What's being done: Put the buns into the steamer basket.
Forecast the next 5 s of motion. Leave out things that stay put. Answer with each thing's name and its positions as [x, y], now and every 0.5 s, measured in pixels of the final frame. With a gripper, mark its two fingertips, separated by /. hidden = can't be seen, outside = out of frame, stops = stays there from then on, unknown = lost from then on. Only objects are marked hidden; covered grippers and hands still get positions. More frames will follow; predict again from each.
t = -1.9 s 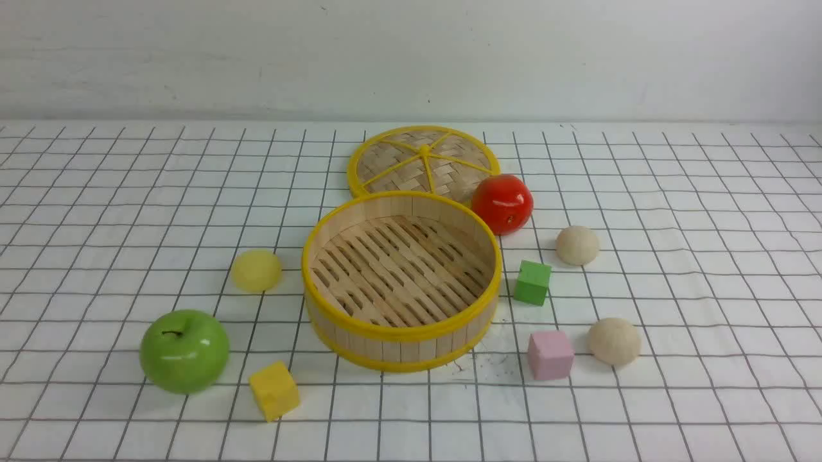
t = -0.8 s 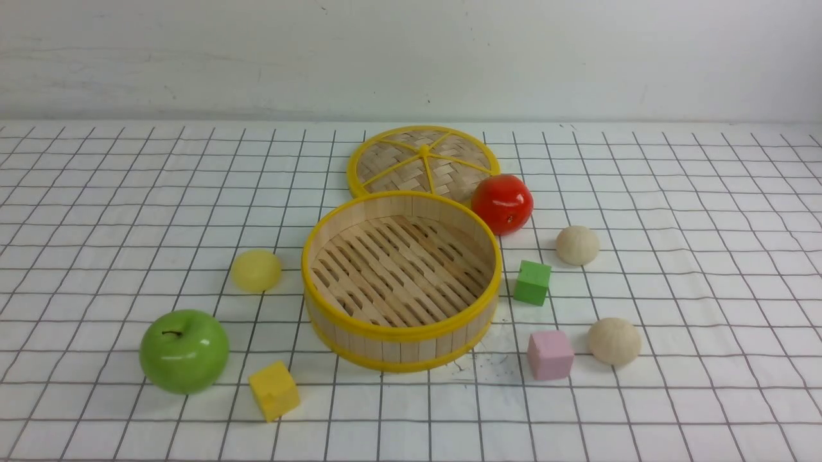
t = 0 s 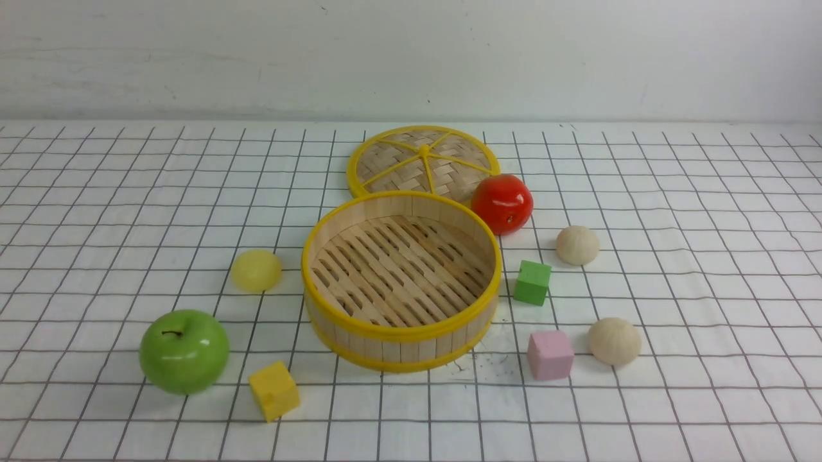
yellow bun: [257, 271] [257, 271] [257, 271] [257, 271] [257, 271] [257, 273] [268, 243] [353, 226] [353, 254] stops
robot's left gripper: outside outside [71, 342]/[101, 326] [197, 224]/[221, 217] [242, 247]/[264, 242] [251, 266]/[267, 262] [262, 226]/[262, 226] [349, 212]/[349, 212] [345, 242]/[358, 237] [291, 162]/[330, 153] [71, 138]/[78, 137]

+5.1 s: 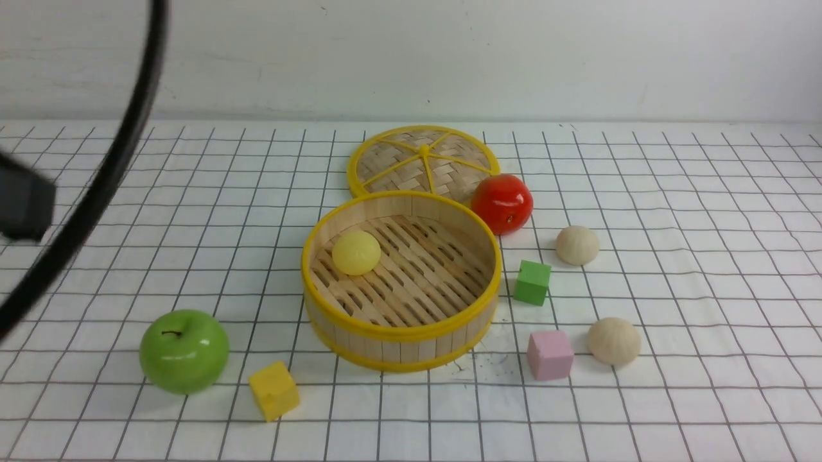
robot's left gripper: [23, 208]/[23, 208] outside outside outside outside outside stops

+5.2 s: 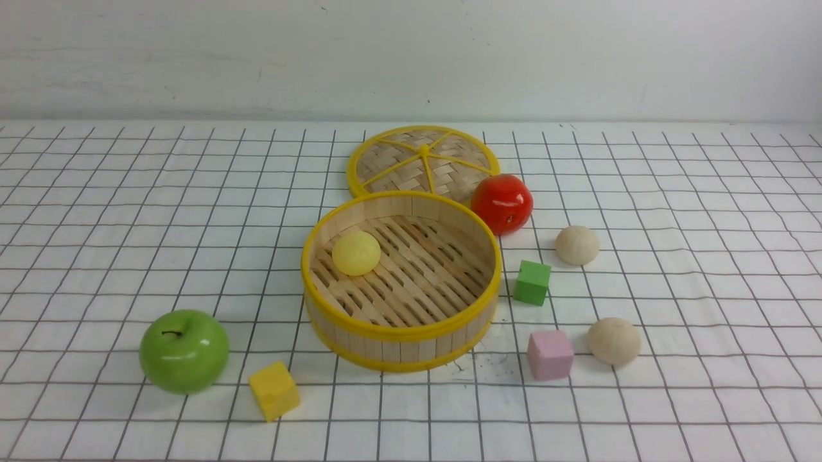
white bun: [614, 341] [614, 341] [614, 341] [613, 340] [610, 338] [451, 208] [392, 286] [392, 307] [394, 313] stops
robot's right gripper: outside [758, 340]/[790, 341] [617, 320]/[642, 315] [603, 338]/[627, 334] [605, 331]/[608, 330] [468, 196]/[470, 196] [389, 291]/[397, 288] [386, 288]/[424, 271] [566, 184]/[606, 183] [592, 192]/[638, 186] [568, 227]/[590, 226]

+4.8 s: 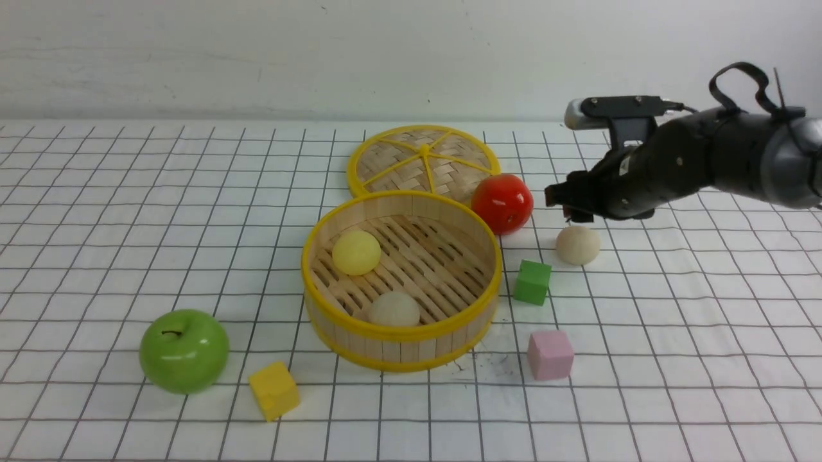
white bun: [577, 245] [578, 248] [583, 176] [452, 267] stops
robot's right gripper: [566, 209]/[601, 206] [578, 238]/[581, 238] [583, 159]/[584, 159] [455, 249]/[456, 249] [448, 259]/[470, 252] [560, 157]/[620, 140] [801, 220]/[818, 213] outside outside outside outside

